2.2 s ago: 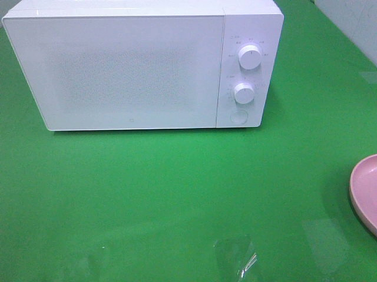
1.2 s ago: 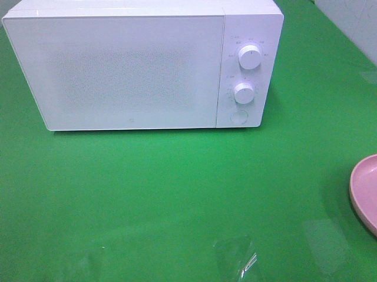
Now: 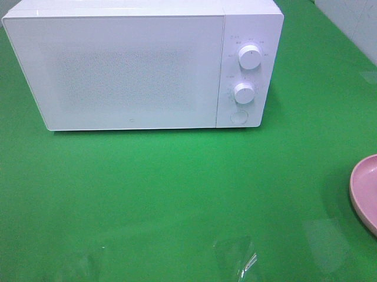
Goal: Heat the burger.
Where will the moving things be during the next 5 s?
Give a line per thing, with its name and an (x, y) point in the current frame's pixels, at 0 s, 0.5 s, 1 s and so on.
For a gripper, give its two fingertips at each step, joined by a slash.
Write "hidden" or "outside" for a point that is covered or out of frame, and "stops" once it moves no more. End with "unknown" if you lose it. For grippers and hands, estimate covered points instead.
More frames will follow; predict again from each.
black robot gripper: outside outside outside outside outside (302, 86)/(307, 84) (269, 107)/(274, 106) (248, 112)/(253, 111) (258, 114)/(262, 116) (259, 117)/(261, 121) (264, 119)/(265, 124)

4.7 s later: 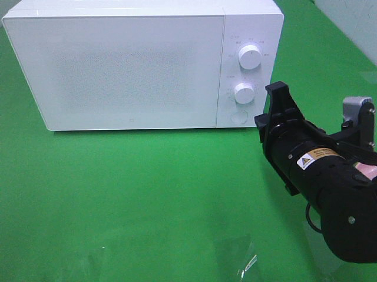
white microwave door: (118, 73) (118, 73) (118, 73) (118, 73) (118, 73) (118, 73) (116, 78) (112, 92) (100, 106) (89, 116) (78, 125)
black robot gripper: (257, 118)/(259, 123) (268, 119)/(270, 124) (267, 120)/(268, 125) (250, 121)/(251, 126) (239, 117)/(241, 122) (238, 115)/(239, 120) (239, 114)/(239, 119) (237, 114)/(238, 119) (238, 114)/(238, 119) (241, 113)/(242, 118) (245, 112)/(246, 118)

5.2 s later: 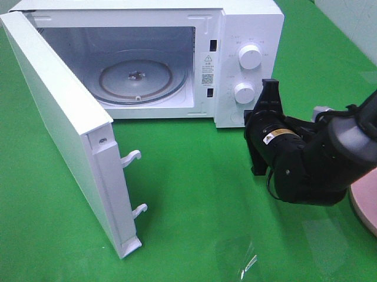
black robot gripper: (246, 112)/(247, 118) (260, 111)/(261, 116) (270, 112)/(272, 117) (287, 130)/(294, 133) (308, 145)/(324, 144) (329, 161)/(354, 156) (340, 173)/(376, 167) (338, 181)/(376, 177) (339, 189)/(376, 186) (335, 197)/(376, 193) (332, 203)/(376, 199)

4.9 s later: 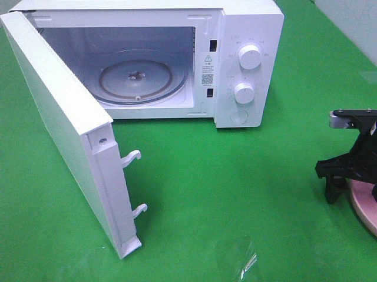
pink plate: (375, 195) (375, 195) (376, 195) hidden hidden hidden (375, 160) (374, 166) (371, 176) (368, 176) (343, 164)
burger with lettuce: hidden hidden hidden hidden hidden hidden hidden hidden (375, 163) (374, 160) (346, 143)
black robot gripper: (331, 203)/(376, 199) (339, 203)/(373, 199) (352, 205)/(368, 201) (368, 201)/(374, 198) (373, 197)/(376, 195) (373, 202)/(376, 196) (369, 200)/(373, 194) (367, 209)/(371, 202) (368, 220)/(371, 213) (367, 222)/(370, 215) (347, 209)/(349, 202)

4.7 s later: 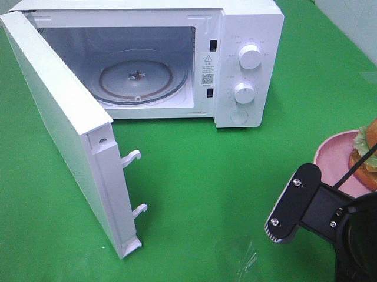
pink plate: (366, 170) (327, 160) (287, 149) (255, 149) (229, 153) (213, 145) (200, 137) (184, 144) (178, 134) (164, 119) (149, 110)
burger with lettuce: (373, 154) (328, 136) (282, 118) (240, 117) (210, 123) (196, 114) (185, 106) (169, 113) (163, 104) (149, 91) (135, 84)
black robot gripper: (365, 216)/(368, 209) (335, 205)/(336, 197) (304, 194)/(304, 186) (282, 192)/(281, 183) (266, 191)/(264, 183) (256, 178)/(253, 170) (247, 167)/(245, 159) (236, 172)/(234, 163) (228, 160)/(225, 153) (210, 144)/(207, 137) (189, 131)/(186, 124)

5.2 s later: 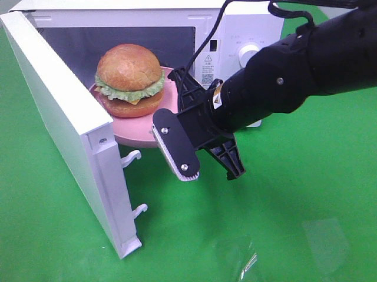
pink plate: (143, 106) (131, 101) (128, 88) (132, 78) (139, 75) (140, 78) (136, 80) (131, 78) stops
burger with lettuce: (130, 81) (118, 77) (120, 64) (126, 55) (135, 52) (135, 54) (131, 55) (126, 55) stops
black robot gripper: (180, 126)/(177, 119) (162, 117)/(160, 110) (155, 104)/(153, 97) (151, 95)/(149, 88) (150, 93)/(149, 86) (150, 97)/(148, 91) (146, 99)/(145, 93) (141, 94)/(139, 87) (146, 98)/(141, 78) (152, 107)/(145, 71) (158, 114)/(151, 67)

